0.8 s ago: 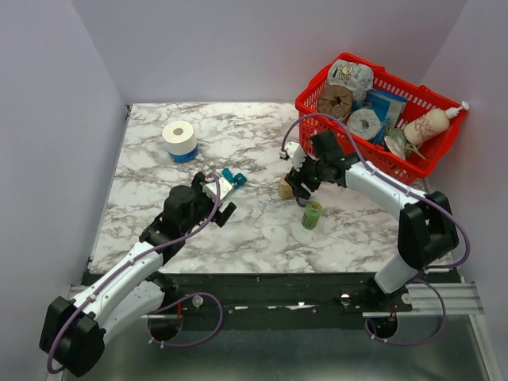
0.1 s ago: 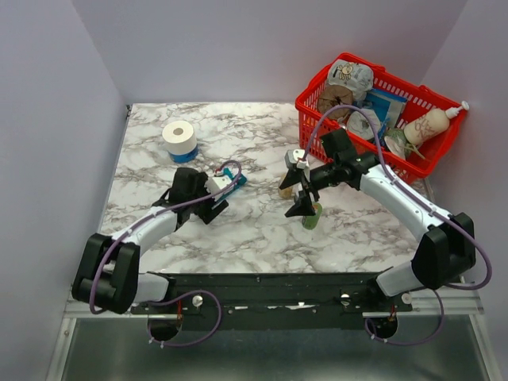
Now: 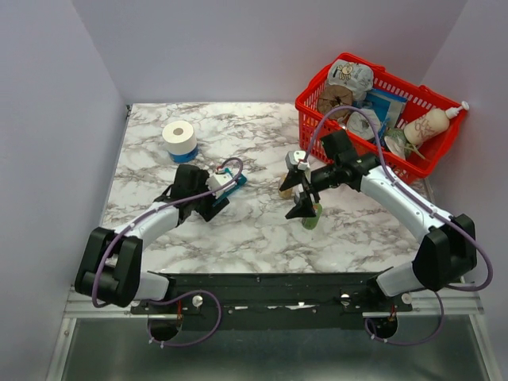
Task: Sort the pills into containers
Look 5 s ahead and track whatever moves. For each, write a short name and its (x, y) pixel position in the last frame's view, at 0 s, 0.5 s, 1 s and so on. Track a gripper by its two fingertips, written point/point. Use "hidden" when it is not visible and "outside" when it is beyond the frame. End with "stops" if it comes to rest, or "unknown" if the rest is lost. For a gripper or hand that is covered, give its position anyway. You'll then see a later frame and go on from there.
teal weekly pill organizer: (220, 194) (221, 195) (222, 196) (232, 206) (245, 212) (249, 214) (249, 214) (249, 214) (249, 215) (249, 214) (245, 213)
robot's left gripper: (206, 191)/(219, 210) (209, 194)/(220, 210) (210, 196)/(216, 205) (216, 206)/(221, 216) (231, 214)/(234, 226) (234, 216)/(237, 228) (234, 217)/(237, 228) (234, 217)/(237, 228) (234, 217)/(237, 229) (234, 215)/(237, 226) (230, 213)/(235, 223)
robot's right gripper: (285, 216)/(280, 190) (286, 216)/(280, 189) (286, 217)/(280, 190) (286, 216)/(279, 189) (262, 191)/(262, 176) (253, 197)/(254, 185) (253, 201)/(253, 192) (252, 200)/(254, 189) (254, 202)/(255, 192) (255, 204)/(255, 197) (256, 209)/(257, 205)

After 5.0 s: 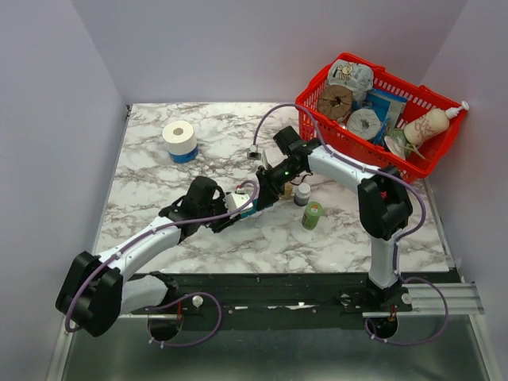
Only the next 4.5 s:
robot's left gripper: (230, 213)/(234, 223) (227, 214)/(232, 224) (227, 218)/(232, 227) (228, 217)/(233, 227) (228, 217)/(233, 227) (228, 216)/(234, 226) (227, 214)/(235, 228) (221, 189)/(240, 210) (192, 137)/(221, 149) (186, 144)/(216, 156)
robot's right gripper: (255, 209)/(257, 206) (253, 210)/(255, 208) (251, 213)/(252, 211) (249, 210)/(250, 209) (249, 204)/(249, 203) (251, 212)/(252, 211) (259, 181)/(260, 178) (287, 154)/(295, 134) (323, 124)/(347, 107) (337, 117)/(366, 104)

